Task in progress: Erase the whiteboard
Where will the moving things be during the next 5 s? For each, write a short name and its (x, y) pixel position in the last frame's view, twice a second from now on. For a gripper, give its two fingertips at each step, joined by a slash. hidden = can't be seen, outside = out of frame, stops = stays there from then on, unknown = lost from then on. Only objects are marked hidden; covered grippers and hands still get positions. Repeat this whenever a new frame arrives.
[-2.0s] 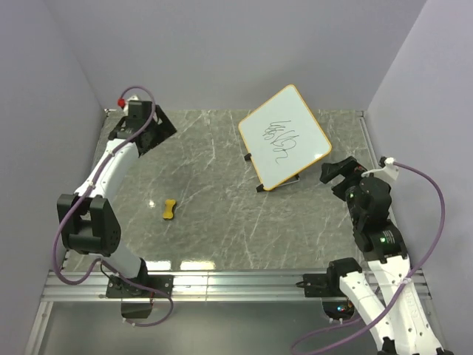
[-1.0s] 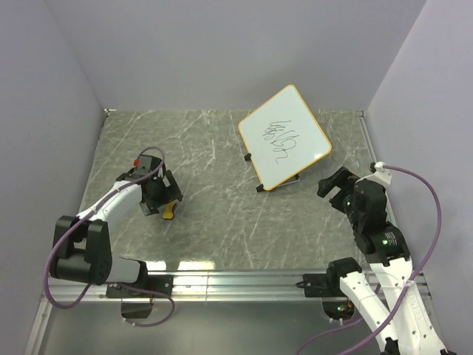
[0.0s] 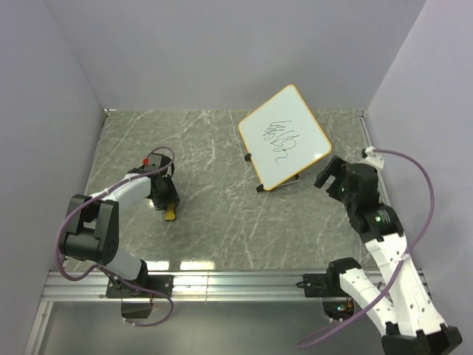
yellow-framed whiteboard: (284, 138) (284, 138) (284, 138) (284, 138) (284, 138) (284, 138) (283, 138) (283, 139) (281, 140) (277, 144) (254, 164)
yellow bone-shaped eraser: (171, 211) (174, 199) (175, 195) (175, 195) (174, 193) (177, 189) (180, 187) (184, 183) (193, 178) (203, 176) (214, 167)
robot's left gripper: (168, 208)/(177, 204) (171, 197)/(179, 194) (169, 192)/(185, 185) (170, 199)/(182, 194) (175, 194)/(176, 194) (179, 190)/(179, 189) (181, 188)/(181, 188) (183, 185)/(184, 185) (194, 177)/(194, 177) (203, 177)/(203, 177) (216, 168)/(217, 168)
robot's right gripper: (320, 174)/(343, 186) (308, 154)/(329, 165) (305, 153)/(327, 164) (303, 154)/(324, 164) (305, 126)/(328, 136) (326, 78)/(343, 89) (305, 112)/(317, 123) (297, 129)/(308, 138) (301, 138)/(301, 138) (297, 142)/(297, 142) (274, 163)/(274, 163)

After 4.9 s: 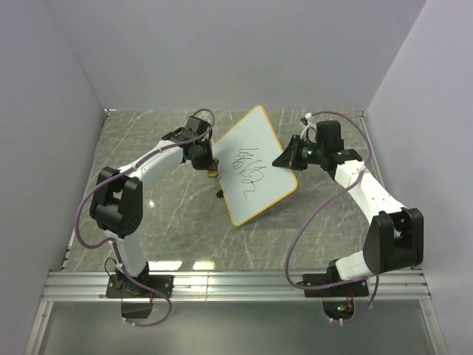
yellow-framed whiteboard: (254, 166) (251, 155) (250, 154) (250, 153) stops
yellow bone-shaped eraser: (213, 168) (223, 164) (231, 167) (236, 180) (241, 181) (235, 174) (239, 168) (235, 160) (234, 157) (243, 153) (257, 155)
robot's left gripper: (214, 168)/(214, 168) (224, 164)/(225, 164) (231, 166)/(232, 165) (238, 182)/(239, 182) (241, 182)/(241, 182) (234, 174)/(235, 174) (241, 169)/(241, 169) (237, 161)/(238, 161) (235, 159)/(235, 159) (244, 155)/(245, 155) (260, 157)/(260, 157)
robot's right gripper: (274, 164)/(274, 164) (269, 150)/(269, 150) (268, 151)/(268, 151) (267, 150)/(268, 150) stops

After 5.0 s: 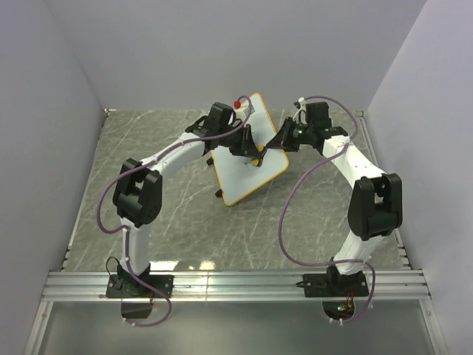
yellow bone-shaped eraser: (258, 155) (250, 158) (241, 161) (229, 160) (225, 152) (247, 168) (243, 168) (222, 136) (234, 144) (249, 155) (228, 137)
robot's left gripper: (260, 157)/(260, 157) (246, 162)/(247, 162) (241, 166)/(242, 166) (229, 161)/(230, 161) (226, 153)/(227, 153) (249, 171)/(249, 171) (243, 168)/(244, 168) (221, 135)/(222, 135) (238, 144)/(239, 144) (252, 157)/(252, 157) (226, 139)/(226, 139)
robot's right gripper: (267, 147)/(267, 147) (266, 145)/(266, 145) (266, 145)/(266, 145) (267, 149)/(267, 149) (267, 152)/(267, 152) (267, 150)/(267, 151) (266, 149)/(267, 149) (267, 155)/(268, 155) stops

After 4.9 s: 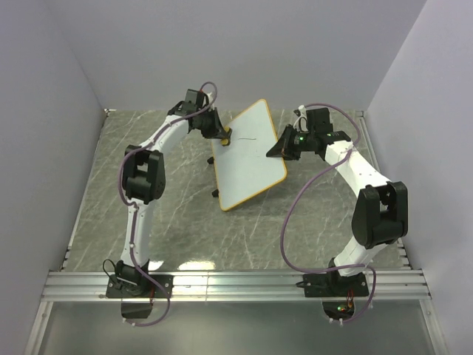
yellow bone-shaped eraser: (226, 136) (241, 145) (258, 157) (233, 145) (231, 142) (252, 143) (260, 142) (255, 141) (235, 161) (247, 184) (223, 168)
robot's left gripper: (227, 137)/(228, 137) (246, 149)/(247, 149) (259, 158)/(259, 158) (231, 144)/(231, 144) (235, 142)/(235, 142) (267, 146)/(268, 146) (241, 138)/(242, 138) (262, 143)/(262, 143) (243, 151)/(243, 151) (248, 188)/(248, 188) (232, 172)/(233, 172)

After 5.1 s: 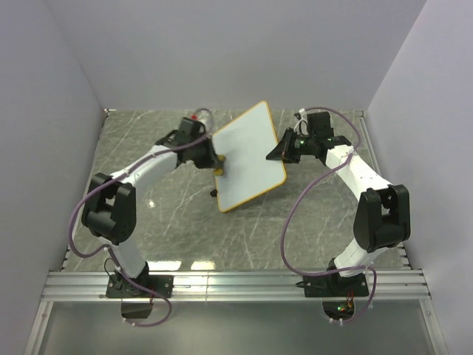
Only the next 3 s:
yellow bone-shaped eraser: (219, 165) (189, 160) (178, 190) (182, 193) stops
robot's left gripper: (221, 166)/(221, 166) (188, 160)/(188, 160) (177, 190)/(179, 190) (166, 196)/(184, 190) (180, 151)/(198, 145) (199, 156)/(224, 149) (194, 139)/(220, 132)
robot's right gripper: (267, 159)/(268, 159) (266, 161)/(270, 163) (274, 162)/(293, 171) (286, 162)/(306, 171) (293, 179)/(313, 185) (301, 196)/(321, 201) (303, 195)/(323, 200)

